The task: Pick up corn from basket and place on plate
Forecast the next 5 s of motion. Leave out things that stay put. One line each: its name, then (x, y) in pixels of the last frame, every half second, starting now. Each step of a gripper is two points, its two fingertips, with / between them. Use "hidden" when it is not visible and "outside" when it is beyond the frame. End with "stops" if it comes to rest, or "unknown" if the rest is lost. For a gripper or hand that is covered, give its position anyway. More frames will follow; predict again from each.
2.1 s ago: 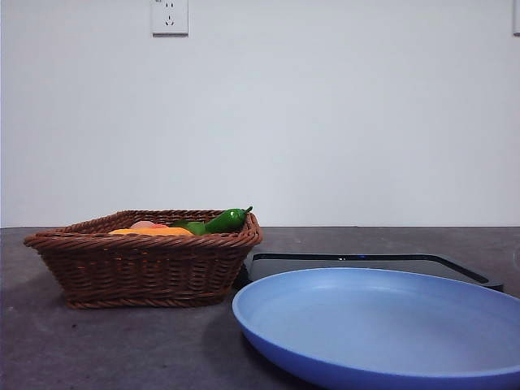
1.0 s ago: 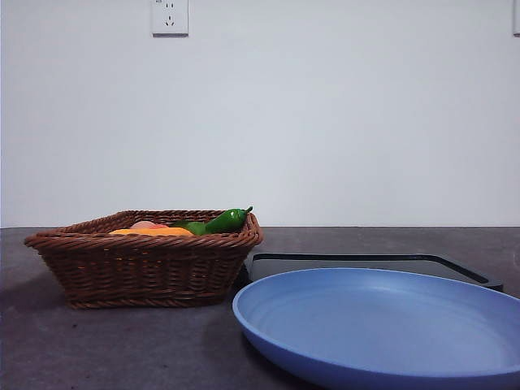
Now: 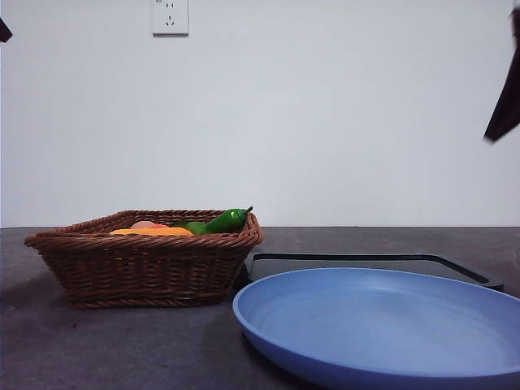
blue plate: (393, 327) (393, 327) (391, 327) (414, 233) (437, 168) (437, 166) (436, 163) (424, 166) (383, 219) (378, 212) (378, 210)
orange-yellow corn cob: (152, 242) (152, 242) (152, 242) (152, 242) (152, 242) (154, 243) (161, 243) (185, 178) (286, 106) (346, 174) (373, 191)
left gripper: (0, 81)/(10, 38) (0, 80)/(10, 37) (0, 86)/(22, 43) (66, 134)/(118, 94) (132, 225)/(185, 218) (124, 248)/(180, 246) (130, 252)/(174, 250) (157, 179)/(206, 189) (248, 119)/(314, 107) (296, 180)/(378, 173) (316, 138)/(384, 107)
right gripper: (488, 141)/(518, 154) (459, 265)/(500, 275) (467, 307)/(484, 314) (501, 202)/(511, 209) outside outside outside (516, 146)/(518, 154) (469, 219)/(478, 226) (462, 211)/(471, 217) (462, 204)/(472, 210)

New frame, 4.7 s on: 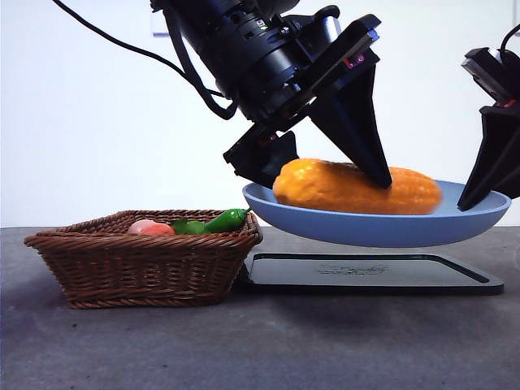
blue plate: (377, 212) (378, 209) (370, 236) (363, 257) stops
orange-yellow corn cob: (356, 189) (383, 192) (373, 224) (365, 249) stops
left gripper: (301, 193)/(388, 186) (325, 106)/(382, 60) outside outside outside outside (257, 10)/(305, 0) (262, 4)/(311, 0) outside outside outside
right gripper: (461, 210)/(470, 215) (463, 201)/(473, 208) (446, 231)/(455, 236) (430, 253)/(441, 258) (434, 191)/(455, 203) outside (473, 92)/(518, 122) stops

